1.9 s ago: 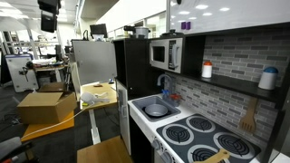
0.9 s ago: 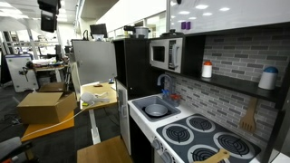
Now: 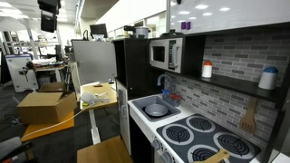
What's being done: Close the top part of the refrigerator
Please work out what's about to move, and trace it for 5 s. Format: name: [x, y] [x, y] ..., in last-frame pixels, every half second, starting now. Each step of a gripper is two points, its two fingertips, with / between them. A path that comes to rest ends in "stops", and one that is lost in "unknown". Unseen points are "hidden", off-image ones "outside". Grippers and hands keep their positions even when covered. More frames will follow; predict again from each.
gripper: [49, 32]/[51, 30] [49, 32]/[51, 30] [49, 32]/[51, 30] [49, 32]/[51, 30] [49, 32]/[51, 30] [49, 32]/[51, 30] [49, 32]/[51, 30] [49, 32]/[51, 30] [67, 32]/[67, 30] [86, 24]/[80, 24] [89, 20]/[79, 21]

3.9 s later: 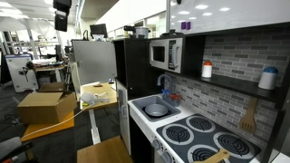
gripper: [62, 31]/[62, 30] [86, 25]/[80, 25] [88, 19]/[78, 21] [98, 28]/[88, 29] [101, 30]/[91, 31] [101, 32]/[91, 32] [98, 35]/[89, 32] [94, 36]/[86, 33] [95, 39]/[87, 34] [96, 42]/[89, 38] [95, 44]/[88, 40]

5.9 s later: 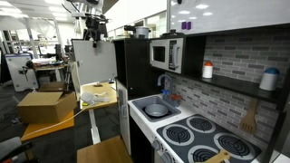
grey upper toy refrigerator door: [96, 61] [96, 61] [97, 61] [99, 61] [100, 61] stops
gripper: [94, 48]/[87, 46] [97, 44]/[89, 44] [96, 44]/[88, 46] [98, 44]/[90, 48] [97, 42]/[90, 48] [99, 39]/[93, 47] [92, 40]/[86, 49] [92, 37]/[88, 48] [95, 35]/[91, 47] stops

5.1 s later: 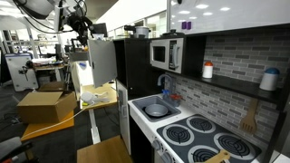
grey upper toy refrigerator door: [102, 62] [103, 62] [104, 62] [104, 62] [104, 62] [104, 62] [107, 62] [110, 62] [113, 62] [115, 62] [116, 62]
gripper: [95, 34]/[91, 46] [98, 29]/[94, 43] [99, 27]/[95, 41] [98, 27]/[94, 42] [98, 28]/[94, 42] [98, 28]/[94, 42] [98, 28]/[94, 42] [100, 28]/[96, 43] [113, 30]/[110, 46] [113, 28]/[112, 44] [111, 26]/[112, 42]

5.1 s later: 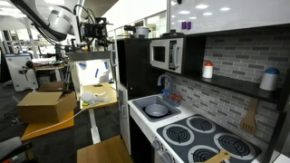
gripper: [112, 26]/[113, 42] [116, 28]/[116, 45] [117, 26]/[119, 43] [118, 24]/[120, 41] [119, 25]/[120, 42] [117, 24]/[118, 41] [104, 21]/[105, 38] [101, 29]/[100, 46] [101, 36]/[98, 51] [99, 36]/[96, 50] [96, 40]/[95, 53]

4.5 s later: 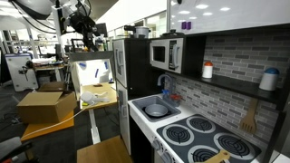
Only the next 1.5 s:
gripper: [98, 37]/[96, 50] [96, 41]/[94, 54] [81, 43]/[81, 55] [53, 44]/[61, 57]

